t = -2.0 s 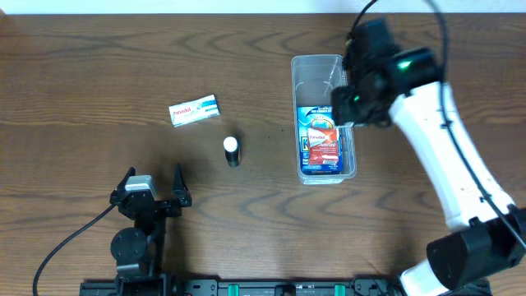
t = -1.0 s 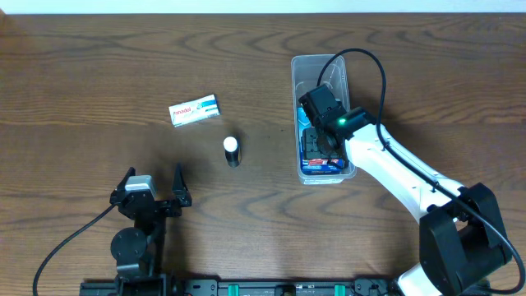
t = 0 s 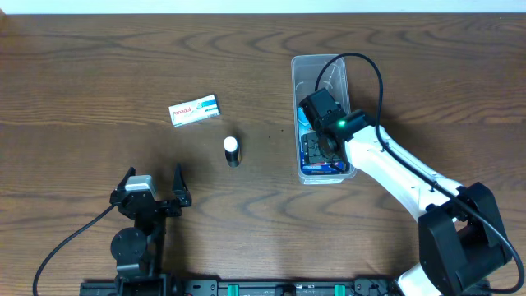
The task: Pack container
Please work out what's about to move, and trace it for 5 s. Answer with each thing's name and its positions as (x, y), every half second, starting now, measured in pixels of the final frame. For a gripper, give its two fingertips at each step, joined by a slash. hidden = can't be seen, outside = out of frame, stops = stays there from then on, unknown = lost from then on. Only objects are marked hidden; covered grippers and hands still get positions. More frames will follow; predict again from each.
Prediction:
robot's left gripper: (134, 169)/(178, 168) (134, 169)/(178, 168) (134, 169)/(178, 168) (134, 169)/(178, 168) (134, 169)/(178, 168) (141, 168)/(184, 169) (150, 153)/(194, 159) (164, 131)/(199, 114) (154, 119)/(179, 81) (164, 109)/(175, 63) (178, 112)/(183, 72)
robot's right gripper: (312, 153)/(341, 150) (306, 132)/(340, 127) (391, 78)/(436, 90) (461, 93)/(503, 117) (492, 101)/outside stops

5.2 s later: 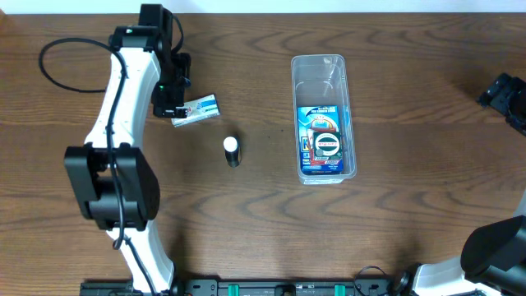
white and blue Panadol box: (194, 110) (194, 110) (194, 110) (194, 110) (194, 110) (194, 110) (195, 113) (195, 114) (196, 110) (201, 87) (205, 63)
robot's left gripper: (182, 114)/(186, 76) (193, 119)/(195, 85) (197, 123)/(197, 90) (197, 124)/(198, 91) (198, 129)/(198, 96) (199, 131)/(200, 99) (199, 128)/(199, 103) (199, 125)/(200, 107) (198, 123)/(200, 108) (196, 116)/(200, 102) (206, 66)/(212, 50)

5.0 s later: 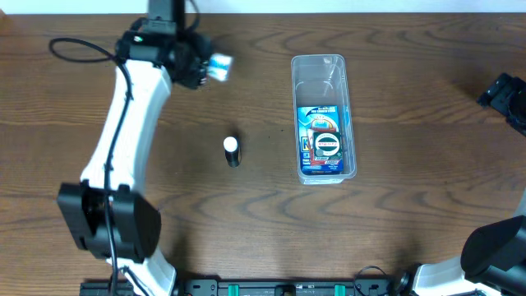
white and blue Panadol box: (205, 63) (320, 100) (326, 92) stops
robot's left gripper: (206, 66)/(212, 50) (313, 80)/(333, 67) (319, 76)/(343, 72) (298, 78)/(328, 75) (221, 94)/(269, 89) (209, 131)/(253, 131) (213, 141)/(253, 148) (216, 149)/(253, 156) (217, 142)/(253, 147) (216, 150)/(252, 155) (218, 147)/(253, 151)

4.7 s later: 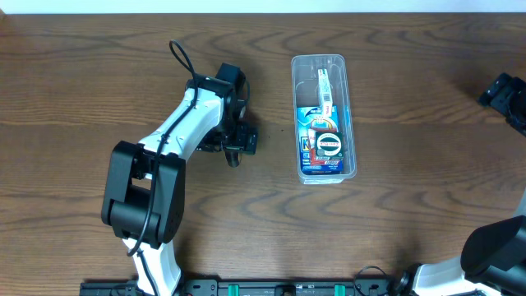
dark bottle with white cap: (232, 152) (232, 152) (232, 152) (232, 152) (231, 153) (230, 153) (235, 135) (242, 112) hidden hidden hidden
robot's left gripper: (217, 147)/(253, 152) (217, 150)/(251, 154) (221, 154)/(244, 157) (224, 151)/(244, 154) (227, 151)/(241, 153) (226, 156)/(239, 157) (229, 136)/(241, 137) (254, 88)/(268, 89) (322, 75)/(338, 77) (316, 61)/(330, 63) (313, 66)/(327, 67)

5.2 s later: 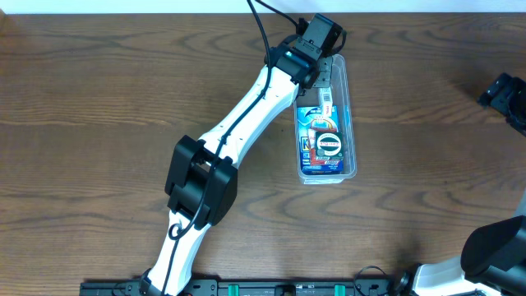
robot's left gripper: (310, 68)/(323, 69) (306, 71)/(319, 73) (304, 79)/(317, 80) (304, 80)/(318, 81) (303, 80)/(321, 81) (300, 70)/(332, 72) (254, 91)/(301, 95) (208, 160)/(260, 171) (186, 185)/(241, 197) (206, 175)/(253, 199) (195, 165)/(236, 184)

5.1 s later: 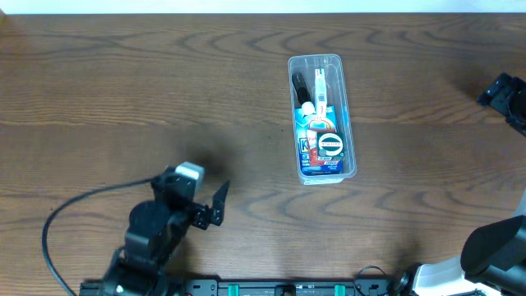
robot's left gripper: (188, 167)/(229, 184) (161, 162)/(206, 174) (157, 163)/(202, 172) stops
robot's right gripper: (492, 102)/outside (492, 102)/outside (492, 102)/outside (492, 102)/outside (492, 102)/outside (492, 102)/outside (492, 102)/outside (512, 91)/outside (505, 111)/outside (445, 139)/(497, 154) (390, 158)/(436, 154)

